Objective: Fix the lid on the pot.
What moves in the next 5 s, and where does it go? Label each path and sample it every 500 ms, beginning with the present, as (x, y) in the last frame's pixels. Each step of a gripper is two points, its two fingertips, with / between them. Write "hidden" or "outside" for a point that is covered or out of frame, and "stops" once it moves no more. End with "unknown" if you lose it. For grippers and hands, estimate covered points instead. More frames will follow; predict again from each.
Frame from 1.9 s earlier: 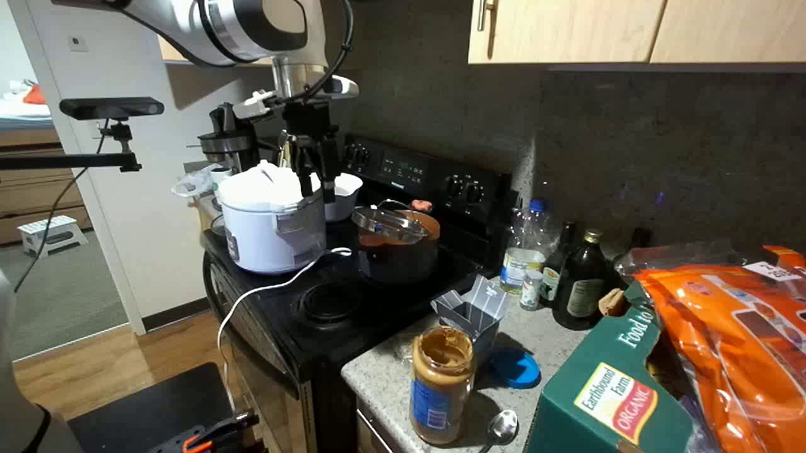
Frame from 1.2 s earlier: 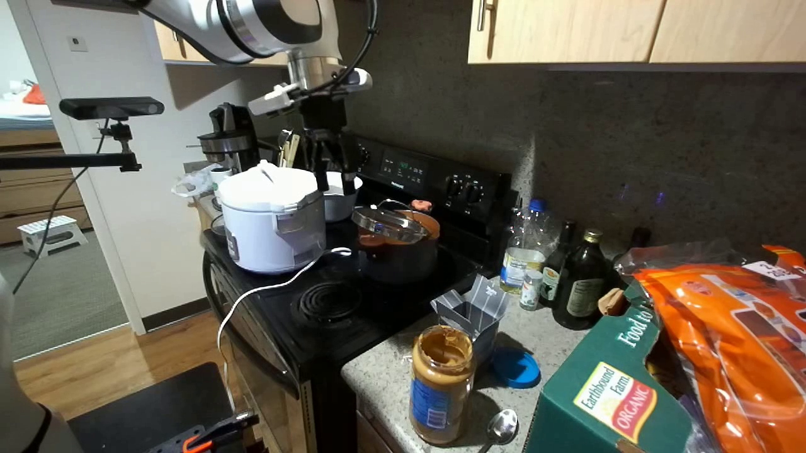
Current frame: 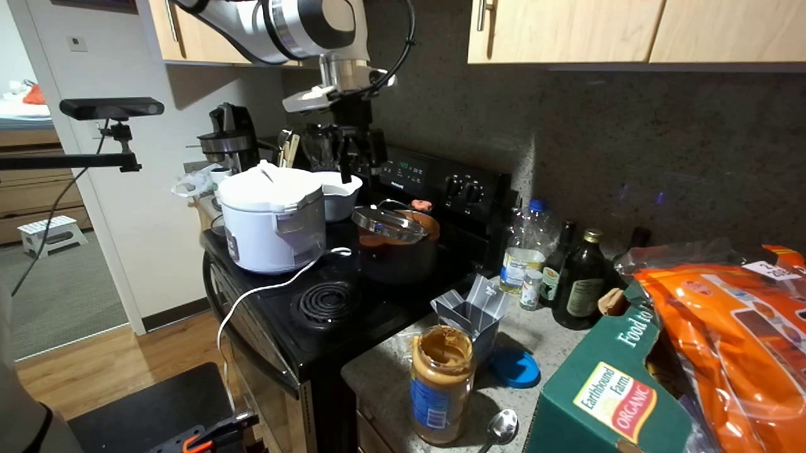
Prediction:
gripper: (375, 186)/(349, 182) (382, 184)/(356, 178) (389, 181)/(359, 177) (397, 182)/(366, 178) (395, 185)/(369, 180) (396, 188)/(371, 182) (390, 197)/(372, 189) (394, 202)/(383, 194) (402, 208)/(394, 199) (399, 213)/(394, 208) (395, 209)/(393, 208)

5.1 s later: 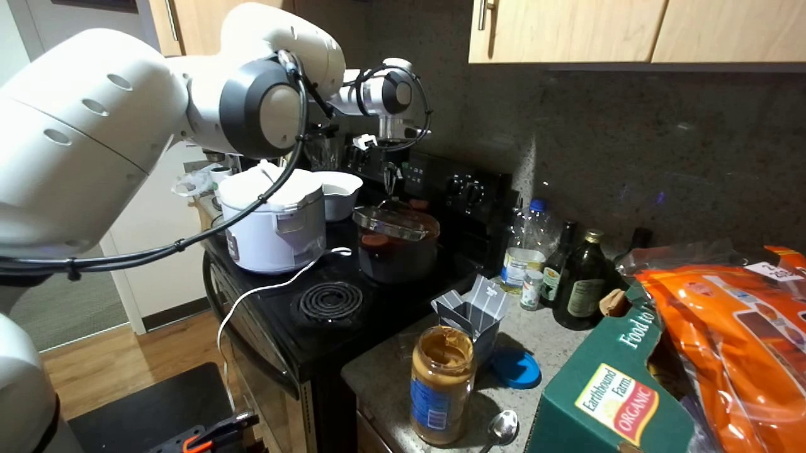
glass pot lid with metal rim: (390, 221) (392, 216) (393, 211) (393, 207) (391, 204) (388, 198) (390, 200) (395, 212) (395, 216) stops
gripper: (394, 209)/(393, 207) (392, 202)/(391, 201) (392, 196)/(391, 195) (395, 193)/(394, 192) (393, 193)/(392, 191) (385, 181)/(384, 180) (387, 183)/(386, 182) (392, 199)/(390, 197) (393, 204)/(391, 203) stops

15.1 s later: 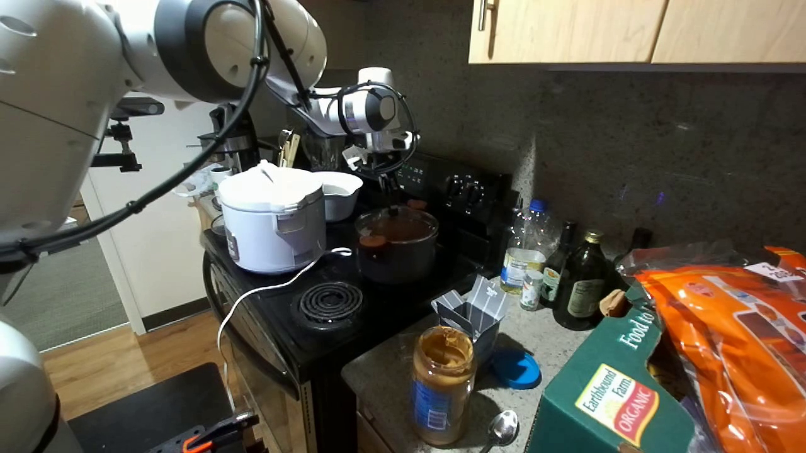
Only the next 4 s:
gripper: (395, 215)/(393, 212) (396, 200)/(389, 193) (387, 175)/(375, 168) (376, 157)/(359, 151) (352, 159)/(332, 154) (332, 178)/(312, 170) (318, 198)/(300, 188) (315, 214)/(295, 203) (319, 220)/(300, 207)

